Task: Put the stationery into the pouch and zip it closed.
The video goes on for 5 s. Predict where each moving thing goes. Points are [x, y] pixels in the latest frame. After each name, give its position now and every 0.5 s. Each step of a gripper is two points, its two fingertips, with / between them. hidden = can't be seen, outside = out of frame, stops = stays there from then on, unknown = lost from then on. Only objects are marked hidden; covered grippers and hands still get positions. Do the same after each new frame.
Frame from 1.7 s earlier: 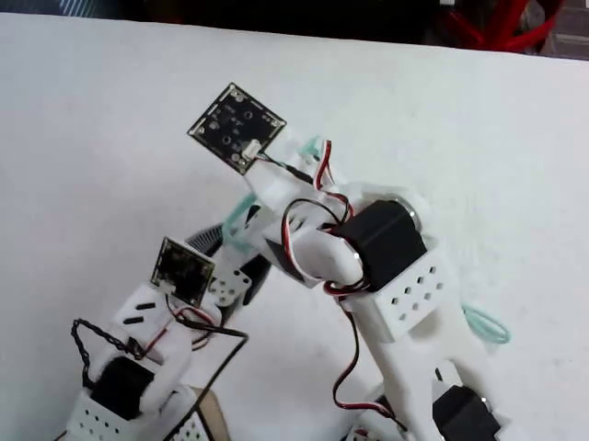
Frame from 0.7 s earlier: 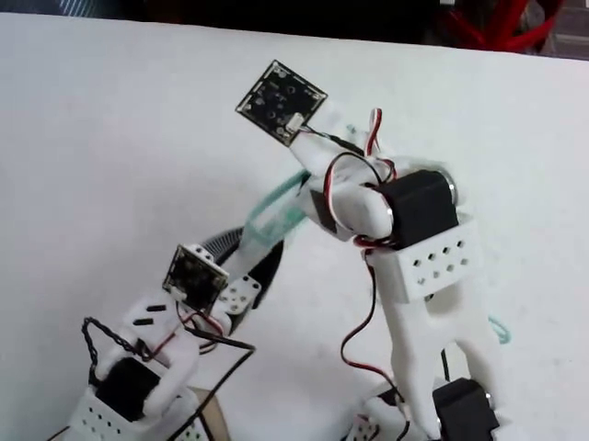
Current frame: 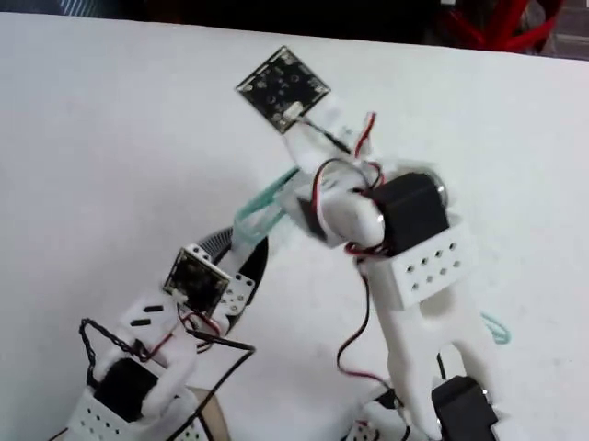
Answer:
translucent pouch with teal zipper: [289, 191] [279, 196] [274, 197] [277, 197] [279, 198] [259, 147] [280, 132] [329, 141] [357, 189] [355, 222] [349, 224]
left gripper: [236, 226]/[268, 235] [234, 225]/[263, 234] [233, 225]/[260, 234] [234, 224]/[268, 238] [233, 224]/[268, 235] [220, 172]/[245, 192] [252, 158]/[271, 180] [313, 170]/[329, 190] [341, 196]/[359, 212] [232, 196]/[255, 204] [163, 192]/[187, 197]
right gripper: [291, 186]/[297, 180] [256, 207]/[262, 201] [230, 227]/[238, 219] [257, 188]/[275, 174] [320, 169]/[329, 153] [391, 189]/[405, 182] [422, 198]/[440, 196] [427, 200]/[446, 200] [450, 204]/[470, 206] [458, 208]/[479, 212] [446, 210]/[462, 215]

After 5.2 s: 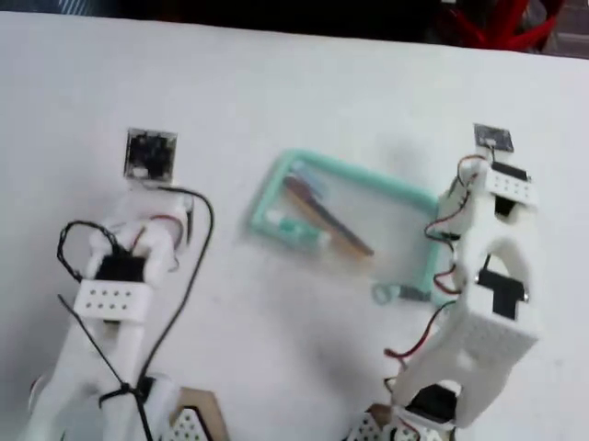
translucent pouch with teal zipper: [348, 223] [333, 217] [318, 211] [305, 207] stops
left gripper: [167, 196]/[190, 200] [131, 176]/[160, 180] [96, 157]/[129, 160] [61, 153]/[93, 154] [31, 215]/[41, 214] [21, 286]/[33, 284] [44, 293]/[54, 293] [87, 290]/[97, 290] [130, 286]/[141, 288] [150, 302]/[161, 304] [150, 302]/[161, 304]
right gripper: [441, 210]/[454, 215] [425, 191]/[440, 193] [409, 172]/[425, 170] [401, 158]/[417, 155] [437, 210]/[452, 205] [493, 372]/[533, 358] [467, 299]/[501, 299] [429, 285]/[456, 284] [391, 271]/[412, 270] [376, 298]/[393, 295] [376, 300]/[393, 297]

